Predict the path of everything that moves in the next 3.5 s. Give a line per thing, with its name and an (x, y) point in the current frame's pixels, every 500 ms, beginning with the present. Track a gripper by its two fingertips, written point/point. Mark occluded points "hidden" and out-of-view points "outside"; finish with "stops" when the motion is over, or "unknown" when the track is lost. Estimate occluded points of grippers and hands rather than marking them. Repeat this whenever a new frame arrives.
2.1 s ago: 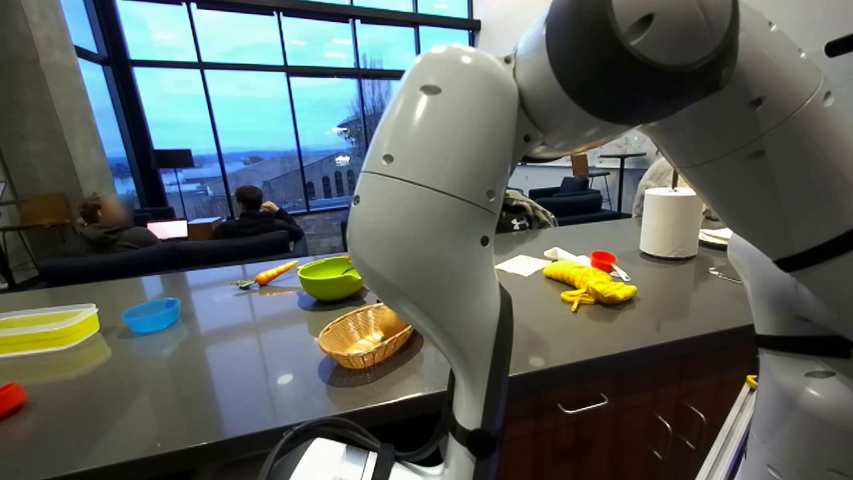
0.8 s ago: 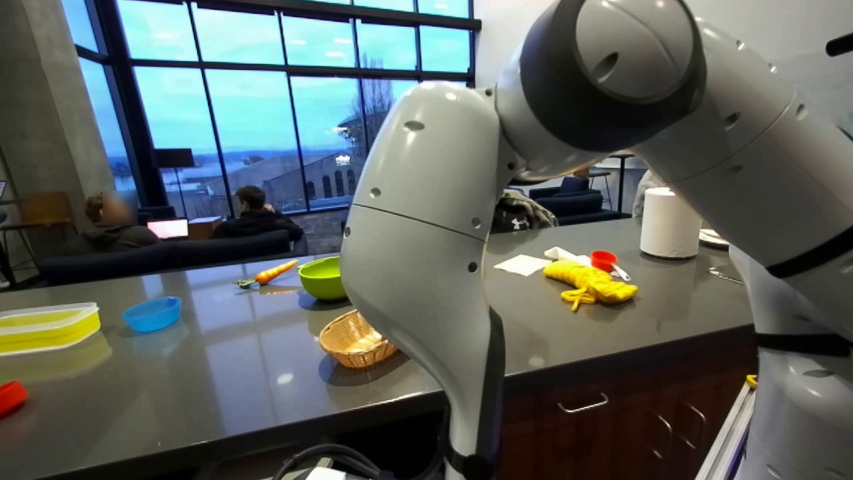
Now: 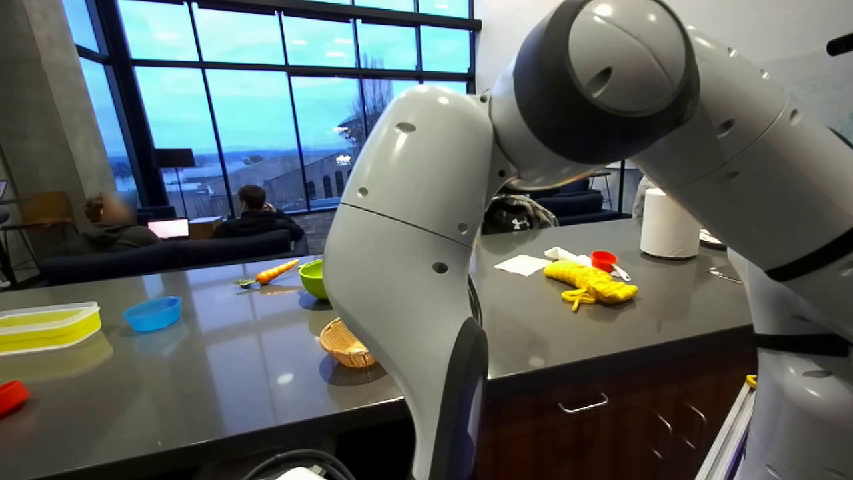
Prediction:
gripper: outside outside outside outside outside outside (304, 431)/outside (350, 316)/(331, 365)

